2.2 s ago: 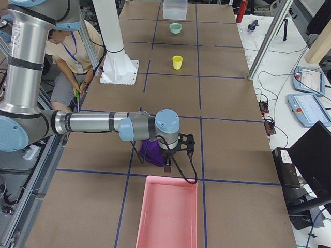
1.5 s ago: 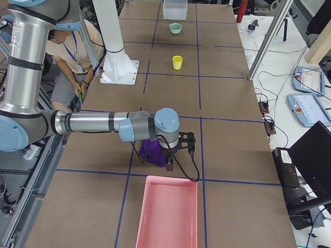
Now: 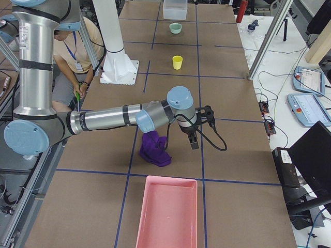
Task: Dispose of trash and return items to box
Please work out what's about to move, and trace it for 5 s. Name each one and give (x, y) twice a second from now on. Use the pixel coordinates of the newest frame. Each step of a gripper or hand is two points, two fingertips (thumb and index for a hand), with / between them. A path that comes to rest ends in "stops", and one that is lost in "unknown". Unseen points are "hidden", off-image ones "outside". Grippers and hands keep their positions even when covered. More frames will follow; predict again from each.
yellow cup: (177, 63) (177, 63) (177, 63) (177, 63) (177, 63) (180, 57) (184, 49) (187, 34) (190, 12) (187, 2) (180, 1)
left gripper: (197, 5)/(197, 4) (191, 27)/(191, 26) (185, 42)/(185, 40) (179, 53)/(179, 51) (177, 57)/(177, 56) (180, 52)/(179, 51) (184, 43)/(183, 42) (186, 39)/(186, 38) outside outside outside
right gripper: (195, 149)/(195, 146) (197, 145)/(196, 142) (197, 145)/(197, 141) (196, 147)/(196, 143) (195, 148)/(194, 145) (195, 148)/(195, 145) (196, 148)/(195, 144) (197, 146)/(196, 143) (198, 144)/(197, 140) stops

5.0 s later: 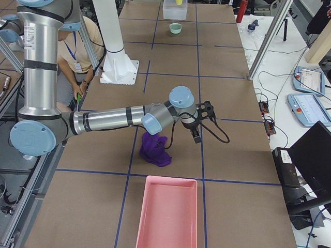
yellow cup: (179, 1) (174, 4) (172, 6) (173, 7) stops
purple cloth: (154, 150) (154, 150) (154, 150) (154, 150) (154, 150) (154, 150) (154, 150) (170, 155) (179, 165) (175, 186) (171, 207)
left gripper: outside (174, 3)/(174, 2) (174, 3)/(174, 2) (173, 4)/(173, 2) outside outside outside outside outside outside (189, 9)/(189, 7)
right gripper: (198, 143)/(198, 139) (198, 143)/(198, 140) (198, 142)/(197, 138) (197, 138)/(196, 135) (187, 142)/(186, 139) (173, 148)/(173, 144) (160, 153)/(159, 150) (175, 150)/(176, 148) (186, 148)/(187, 146) (190, 149)/(190, 146) (194, 150)/(193, 147)
hand on the left: (81, 94)/(77, 99) (80, 95)/(76, 101) outside outside outside outside outside outside (72, 91)/(68, 94) (75, 92)/(72, 96) (78, 92)/(75, 98)

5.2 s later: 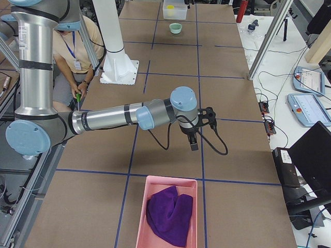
pale green bowl: (175, 28) (175, 28) (175, 28) (176, 24) (177, 15) (178, 6) (179, 4) (179, 6) (179, 9) stops
left gripper: (189, 9)/(189, 7) (183, 17)/(183, 15) (178, 24)/(178, 23) outside outside outside outside outside outside outside outside
right gripper: (195, 150)/(194, 147) (195, 145)/(194, 142) (195, 140)/(194, 137) (195, 140)/(195, 137) (195, 140)/(195, 137) (195, 140)/(195, 136) (195, 140)/(195, 137) (195, 141)/(195, 138) (195, 142)/(194, 138) (195, 142)/(195, 138) (191, 147)/(191, 144)

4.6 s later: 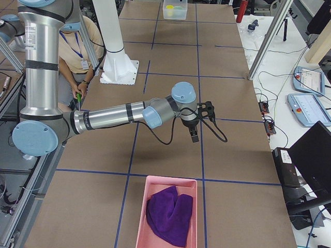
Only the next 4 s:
right gripper: (195, 142)/(195, 138) (190, 149)/(189, 145) (184, 156)/(184, 152) (179, 162)/(179, 158) (177, 167)/(176, 164) (172, 174)/(171, 170) (169, 177)/(169, 173) stops

